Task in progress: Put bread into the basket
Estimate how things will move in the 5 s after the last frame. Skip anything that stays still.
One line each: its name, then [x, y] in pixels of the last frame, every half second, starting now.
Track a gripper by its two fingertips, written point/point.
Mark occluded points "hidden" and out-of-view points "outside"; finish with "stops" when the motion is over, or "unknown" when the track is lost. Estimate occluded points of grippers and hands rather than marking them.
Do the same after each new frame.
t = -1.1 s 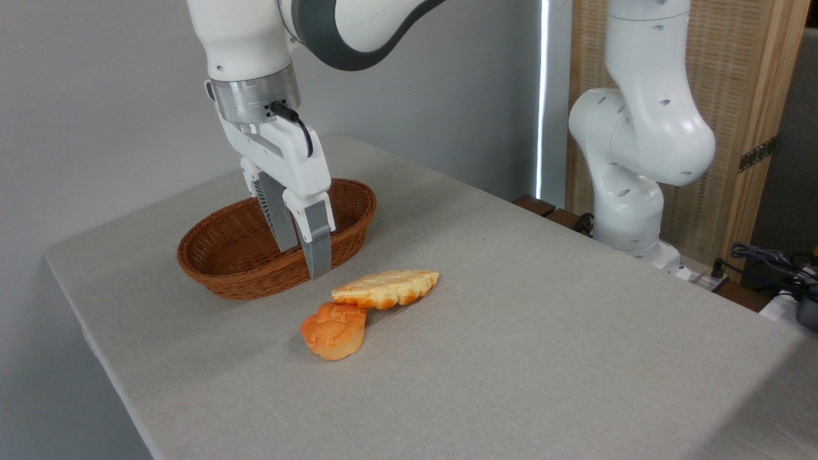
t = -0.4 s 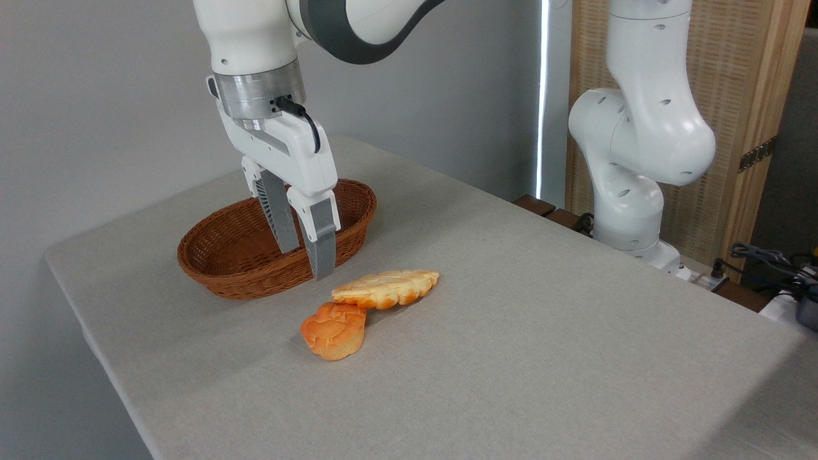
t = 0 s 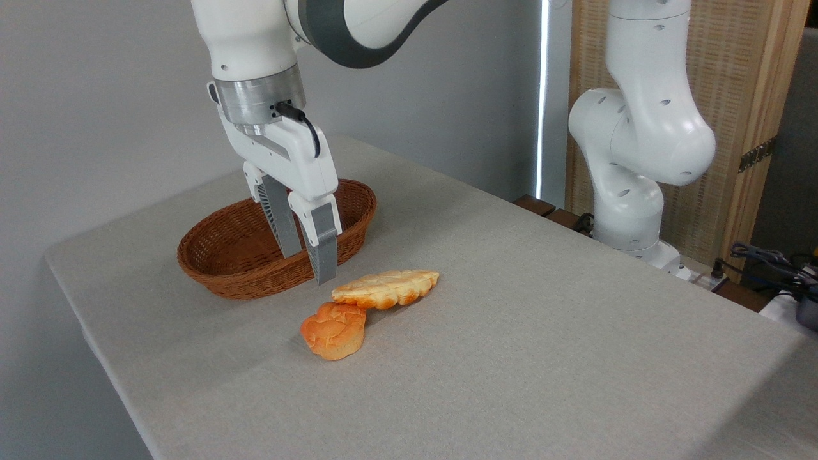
long golden croissant: [386, 289] [386, 289] [386, 289] [386, 289] [386, 288] [383, 283] [383, 287] [381, 287] [376, 282] [345, 253] [298, 207]
robot gripper: [291, 254]/[326, 281] [288, 259]/[322, 286] [302, 270]/[336, 298] [320, 284]/[354, 312] [345, 289]/[378, 315] [355, 288]/[386, 313] [358, 284]/[387, 309] [362, 287]/[381, 303] [356, 281]/[375, 297] [326, 251]/[344, 266] [280, 205]/[298, 219]

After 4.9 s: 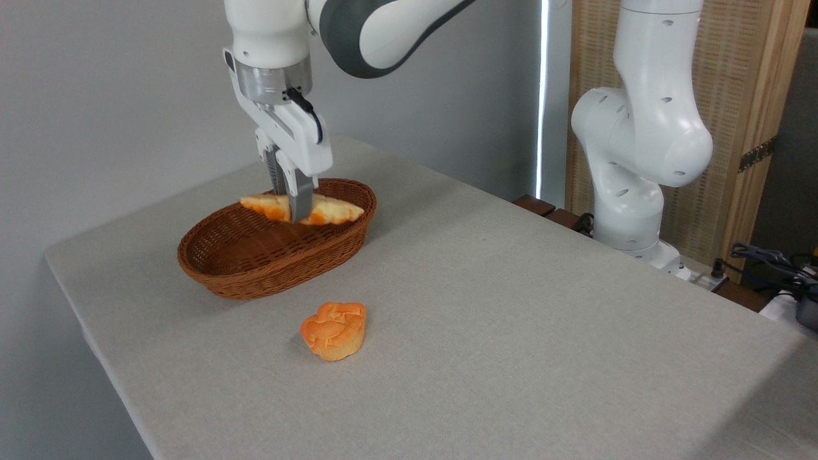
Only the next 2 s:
long golden croissant: [302, 208] [285, 201] [281, 236] [262, 234] [243, 233]
robot gripper: [284, 207]/[302, 221] [267, 198]/[284, 211] [263, 194]/[288, 225] [268, 226]/[298, 256] [272, 258]/[308, 287]

